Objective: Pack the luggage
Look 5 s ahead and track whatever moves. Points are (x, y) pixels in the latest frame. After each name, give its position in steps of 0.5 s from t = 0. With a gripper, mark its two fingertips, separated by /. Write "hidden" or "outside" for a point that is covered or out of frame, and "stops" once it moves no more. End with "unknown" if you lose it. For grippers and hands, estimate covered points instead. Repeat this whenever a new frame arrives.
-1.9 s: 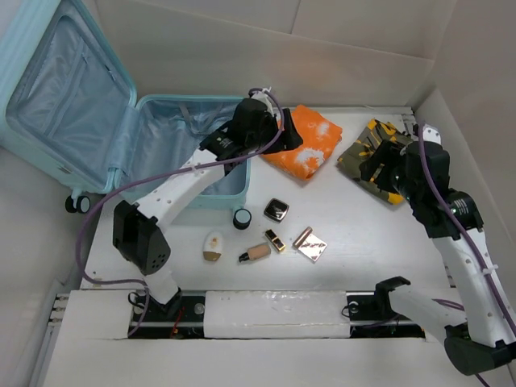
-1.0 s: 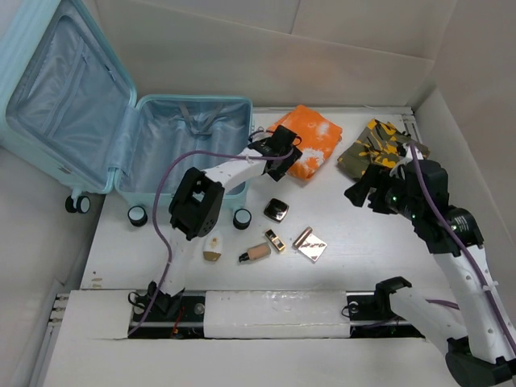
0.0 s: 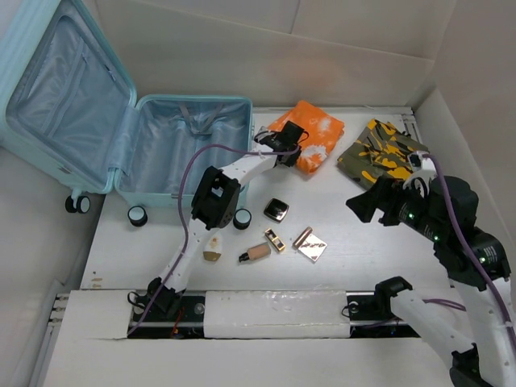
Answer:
orange tie-dye folded garment: (305, 137) (311, 126) (242, 117) (187, 111) (191, 124) (186, 151) (180, 161) stops
green and yellow camouflage garment: (382, 160) (382, 160) (382, 160) (382, 160) (382, 160) (382, 160) (382, 160) (382, 160) (381, 161) (366, 162) (354, 164)
robot's left gripper: (295, 159)/(296, 156) (301, 126)/(304, 123) (202, 53)/(204, 51) (184, 71)/(186, 70) (186, 128)/(187, 126) (156, 157)/(164, 140) (188, 146)/(193, 140) (316, 148)/(328, 146) (318, 191)/(330, 190) (306, 178)/(322, 174) (308, 186)/(324, 181)
robot's right gripper: (348, 200)/(371, 199) (350, 193)/(373, 192) (342, 188)/(365, 188) (334, 184)/(357, 185) (332, 189)/(355, 189) (325, 193)/(347, 195) (339, 188)/(339, 188) (389, 156)/(405, 169) (404, 185)/(414, 198) (362, 188)/(363, 189) (352, 182)/(366, 193)

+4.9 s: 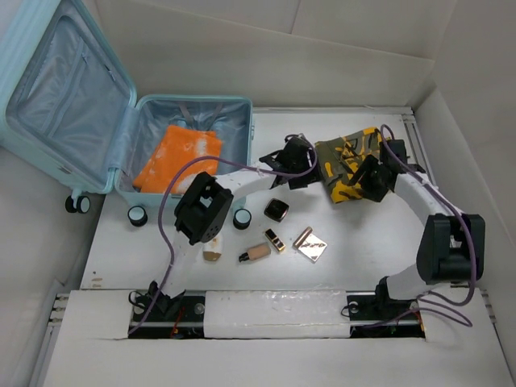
green and yellow camouflage garment: (353, 164) (356, 164) (358, 163) (332, 144) (238, 96) (200, 119) (193, 138) stops
robot's left gripper: (308, 184)/(324, 180) (318, 179)/(333, 171) (334, 175)/(336, 174) (329, 131)/(331, 130) (201, 58)/(201, 56) (177, 128)/(178, 126) (149, 165)/(157, 147) (189, 196)/(202, 189) (194, 199)/(209, 194) (229, 149)/(249, 148) (210, 217)/(227, 212)
robot's right gripper: (350, 185)/(364, 196) (353, 174)/(370, 185) (356, 166)/(372, 176) (354, 164)/(370, 173) (347, 159)/(363, 168) (338, 159)/(354, 166) (318, 187)/(336, 192) (301, 226)/(313, 226) (302, 233)/(313, 234) (294, 231)/(305, 232) (299, 231)/(308, 232)

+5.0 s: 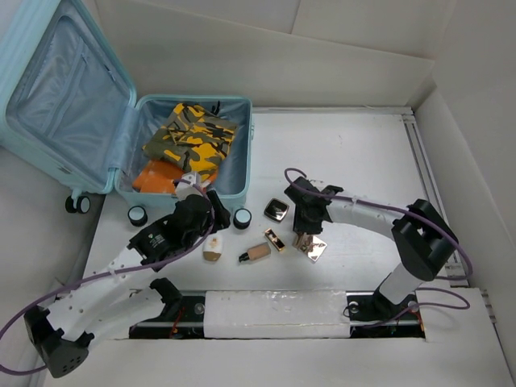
slim rose-gold tube: (299, 236) (296, 233) (275, 197) (199, 146) (196, 154) (196, 154) (196, 154) hidden hidden (202, 156) (202, 156)
white bottle with gold cap: (213, 247) (213, 247) (213, 247) (213, 246) (214, 244) (217, 243) (215, 236) (198, 160) hidden hidden (195, 173)
robot's left gripper: (210, 217)/(227, 212) (210, 243)/(229, 235) (204, 252)/(230, 238) (205, 254)/(231, 241) (199, 252)/(225, 239) (210, 242)/(226, 235) (210, 243)/(226, 235) (182, 157)/(203, 140) (204, 172)/(232, 160) (205, 215)/(230, 203) (205, 214)/(231, 204)
robot's right gripper: (299, 231)/(308, 232) (296, 228)/(302, 228) (275, 188)/(280, 189) (204, 135)/(220, 139) (267, 166)/(284, 170) (277, 170)/(296, 172) (296, 168)/(315, 170) (297, 189)/(316, 191) (288, 215)/(310, 214) (270, 216)/(295, 211) (269, 208)/(289, 203)

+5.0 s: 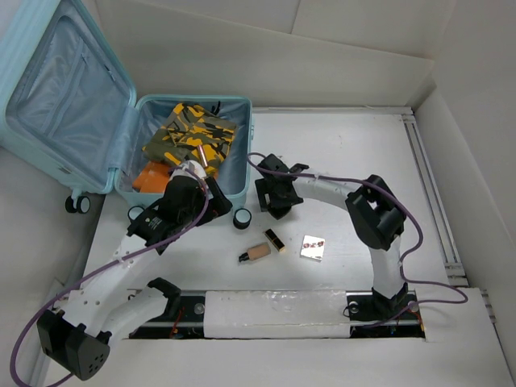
slim rose-gold tube: (202, 156) (202, 156) hidden hidden hidden (230, 189) hidden (230, 189) stops
black square compact: (279, 208) (289, 199) (203, 132) (189, 141) (188, 141) (187, 141) (187, 141) (187, 141) hidden (187, 141) (187, 141)
shiny rose-gold square palette: (313, 248) (313, 248) (313, 248) hidden hidden hidden hidden hidden hidden (193, 120) (193, 120)
black and gold lipstick: (275, 240) (275, 240) (275, 240) hidden hidden hidden hidden (275, 240) (275, 240) (275, 240) (266, 225)
robot's left gripper: (205, 214)/(231, 204) (203, 197)/(231, 192) (198, 170)/(227, 169) (258, 200)/(286, 212) (296, 236)/(322, 256) (303, 244)/(328, 261) (308, 242)/(325, 250) (254, 154)/(274, 152) (188, 151)/(218, 141) (203, 195)/(224, 189) (208, 201)/(229, 195)
robot's right gripper: (268, 208)/(291, 203) (277, 198)/(298, 196) (208, 129)/(230, 132) (308, 160)/(325, 166) (348, 194)/(371, 207) (348, 193)/(370, 205) (350, 195)/(372, 206) (337, 199)/(359, 208) (293, 225)/(310, 224) (278, 253)/(291, 249) (276, 244)/(281, 242)

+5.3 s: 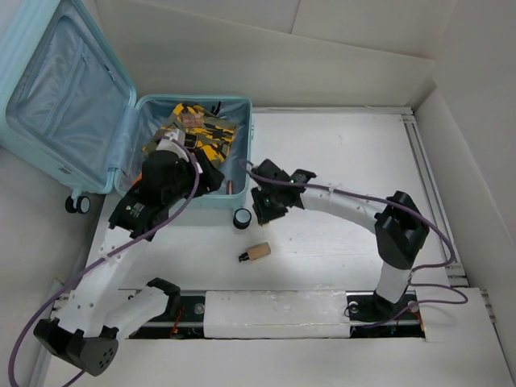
black and gold lipstick: (260, 215) hidden (227, 188) (227, 188) (227, 188) hidden (227, 188) (222, 188) stops
beige foundation bottle: (256, 252) (256, 252) (256, 252) (256, 252) (256, 252) (269, 221) (253, 176) (231, 169) (228, 178) stops
robot's left gripper: (200, 181)/(222, 175) (194, 170)/(220, 166) (255, 220)/(281, 235) (255, 229)/(279, 243) (250, 245)/(271, 259) (267, 236)/(275, 241) (235, 142)/(244, 142) (228, 169)/(243, 168) (190, 130)/(217, 121) (60, 166)/(79, 135) (23, 182)/(37, 151)
robot's right gripper: (261, 221)/(267, 219) (220, 145)/(237, 146) (302, 180)/(319, 183) (320, 197)/(338, 201) (328, 196)/(345, 200) (327, 197)/(345, 200) (322, 199)/(339, 201) (318, 201)/(336, 202) (308, 211)/(324, 210) (292, 238)/(304, 230) (292, 247)/(303, 238)

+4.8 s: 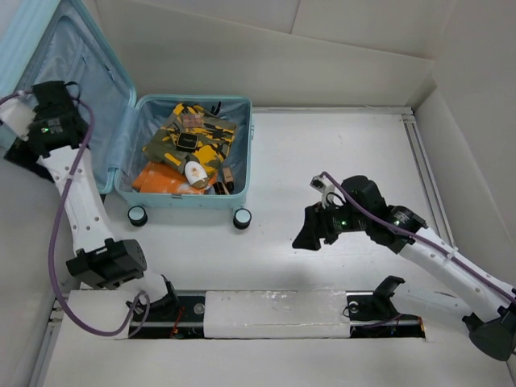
light blue hard-shell suitcase: (125, 117) (125, 117) (148, 126) (181, 143) (181, 143) (201, 147) (277, 160) (327, 172) (330, 180) stops
robot's left gripper: (41, 174)/(58, 145) (22, 148)/(32, 126) (186, 141)/(190, 138) (301, 159)/(334, 170) (132, 87)/(135, 81) (113, 121)/(116, 114) (167, 143)/(170, 139) (218, 172)/(226, 166) (198, 152)/(213, 143) (212, 147)/(226, 138) (238, 136)/(252, 129)
robot's right gripper: (292, 244)/(304, 236) (289, 250)/(300, 241) (286, 249)/(298, 241) (300, 232)/(316, 230) (299, 214)/(299, 214) (275, 163)/(275, 163) (303, 132)/(321, 139) (362, 103)/(378, 113) (256, 120)/(271, 119) (411, 165)/(411, 165) (409, 211)/(409, 211)

